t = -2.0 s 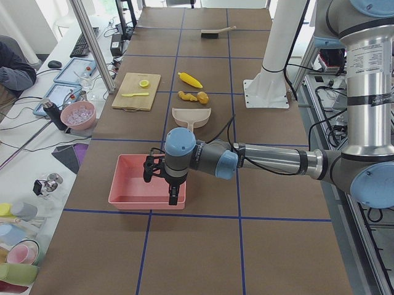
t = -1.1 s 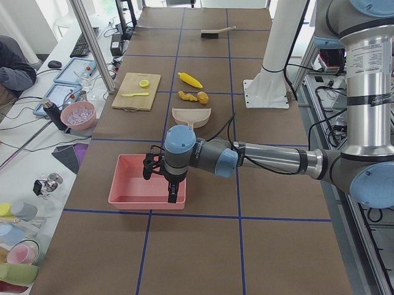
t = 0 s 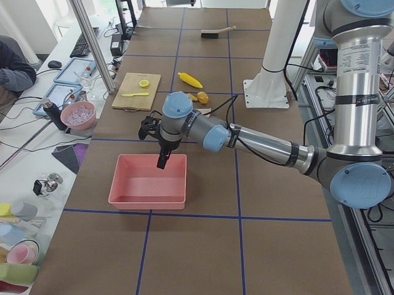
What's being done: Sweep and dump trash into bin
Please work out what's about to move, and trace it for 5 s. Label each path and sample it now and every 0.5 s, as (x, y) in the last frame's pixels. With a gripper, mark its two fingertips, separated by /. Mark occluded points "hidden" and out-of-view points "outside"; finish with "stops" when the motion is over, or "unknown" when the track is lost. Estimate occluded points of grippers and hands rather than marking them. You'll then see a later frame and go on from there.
robot's left gripper: (162, 166)/(170, 148) (163, 145)/(174, 130) (162, 123)/(175, 112) (161, 115)/(176, 107) (164, 115)/(179, 108) (169, 117)/(185, 113) (184, 133)/(199, 130) (184, 132)/(200, 131) (180, 129)/(195, 128) (180, 128)/(194, 127) (185, 126)/(198, 126)
robot's right gripper: (193, 4)/outside (196, 7)/(196, 3) (207, 16)/(207, 12) (220, 20)/(219, 16) (223, 23)/(223, 19) (225, 27)/(224, 23) (225, 31)/(224, 26) (227, 33)/(226, 29) stops

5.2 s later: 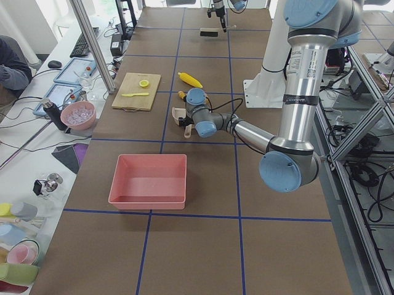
beige hand brush with black bristles: (214, 31) (201, 36) (189, 40) (185, 51) (189, 61) (191, 67) (190, 72) (191, 76) (192, 79) (193, 83) (194, 88)
yellow corn cob: (190, 80) (190, 80) (190, 80) (190, 80) (190, 80) (190, 80) (190, 80) (190, 83) (190, 86) (190, 90) (189, 95)
robot's right gripper: (226, 31)/(225, 29) (216, 32)/(216, 30) (203, 39)/(203, 37) (197, 52)/(198, 50) (204, 62)/(204, 60) (208, 67)/(208, 65) (206, 72)/(206, 70) (202, 77)/(202, 75) (205, 81)/(205, 79) (208, 85)/(208, 83) (208, 92)/(208, 90)

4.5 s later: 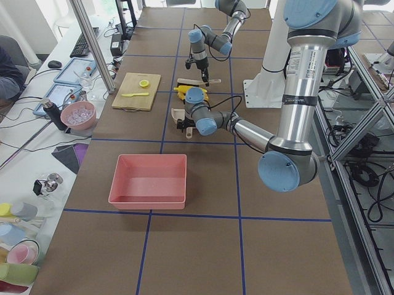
beige hand brush with black bristles: (193, 83) (194, 88) (194, 93) (194, 95) (194, 97) (194, 99) (193, 96) (192, 94) (192, 97) (192, 101) (191, 102)
yellow corn cob: (190, 90) (189, 95) (188, 100) (187, 103) (187, 106) (187, 109) stops
toy ginger root: (187, 97) (185, 102) (183, 107) (183, 110) (183, 113) (182, 115) stops
robot's right gripper: (208, 85)/(208, 83) (208, 92)/(208, 90) (209, 95)/(210, 93) (211, 100)/(211, 98) (212, 102)/(213, 100) (212, 103)/(212, 102) (211, 100)/(211, 99) (207, 96)/(208, 94) (206, 99)/(206, 97) (208, 104)/(208, 102) (209, 107)/(209, 105)

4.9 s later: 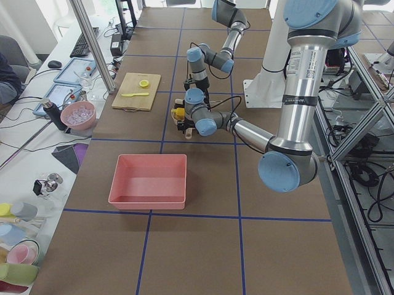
beige dustpan: (190, 119) (190, 119) (189, 119) (188, 118) (186, 116) (185, 113) (175, 111) (159, 111) (158, 121) (158, 133) (155, 164)
beige hand brush with black bristles: (192, 104) (189, 96) (186, 88) (184, 77) (184, 58) (184, 39) (189, 32) (198, 34) (197, 38) (195, 42) (196, 44)
yellow corn cob: (188, 112) (187, 111) (186, 110) (186, 109) (184, 107) (183, 104) (173, 103) (158, 103) (158, 113) (159, 124) (155, 152)
toy ginger root: (183, 117) (183, 117) (182, 118) (182, 118) (181, 116) (180, 113) (172, 112) (157, 112) (158, 123) (161, 135) (160, 165)
toy potato: hidden hidden hidden hidden hidden hidden hidden (171, 108) (172, 116) (174, 126) (170, 151)
robot's left gripper: (184, 132)/(197, 132) (185, 132)/(197, 132) (187, 132)/(195, 132) (188, 132)/(193, 132) (187, 131)/(193, 131) (186, 127)/(192, 127) (182, 121)/(188, 121) (168, 126)/(174, 125) (170, 137)/(176, 136) (176, 149)/(182, 147) (179, 175)/(185, 171)
robot's right gripper: (209, 107)/(209, 105) (208, 106)/(208, 105) (202, 98)/(202, 96) (198, 76)/(198, 74) (195, 48)/(195, 46) (196, 33)/(196, 32) (206, 31)/(205, 30) (213, 31)/(212, 30) (208, 36)/(208, 35) (208, 39)/(208, 38) (208, 42)/(208, 41)

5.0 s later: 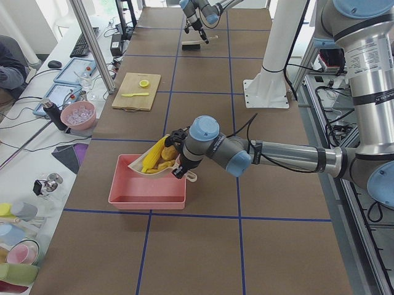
beige dustpan: (155, 166) (153, 175) (150, 184) (148, 192) (151, 194) (154, 195) (153, 191) (148, 177) (143, 156) (156, 130) (180, 107)
yellow corn cob: (155, 154) (146, 162) (138, 171) (130, 179) (132, 181) (134, 182) stops
toy ginger root: (159, 167) (152, 172) (145, 176) (139, 181) (143, 180) (147, 180) stops
toy potato: (170, 153) (165, 158) (160, 163) (156, 168) (157, 169) stops
robot's left gripper: (180, 176)/(185, 172) (185, 188)/(190, 183) (179, 190)/(185, 185) (172, 192)/(178, 187) (174, 193)/(181, 188) (175, 194)/(182, 190) (165, 189)/(173, 185) (156, 181)/(165, 178) (152, 165)/(160, 163) (149, 138)/(157, 137) (173, 115)/(179, 116)
robot's right gripper: (208, 42)/(208, 41) (207, 43)/(207, 39) (203, 39)/(203, 35) (190, 24)/(190, 18) (185, 13)/(185, 6) (182, 4)/outside (183, 0)/outside (190, 2)/outside stops

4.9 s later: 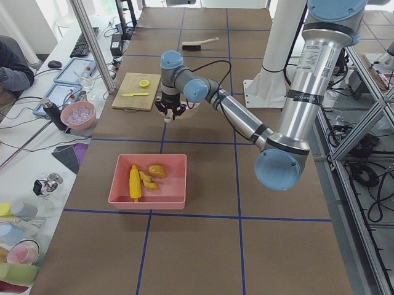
beige dustpan: (178, 107) (187, 106) (197, 105) stops
robot's left gripper: (167, 118)/(174, 119) (187, 111)/(193, 113) (191, 116)/(197, 117) (190, 112)/(196, 113) (189, 110)/(194, 112) (188, 108)/(196, 110) (182, 107)/(197, 110) (175, 126)/(193, 128) (173, 145)/(189, 138) (173, 165)/(186, 154) (184, 186)/(191, 169)

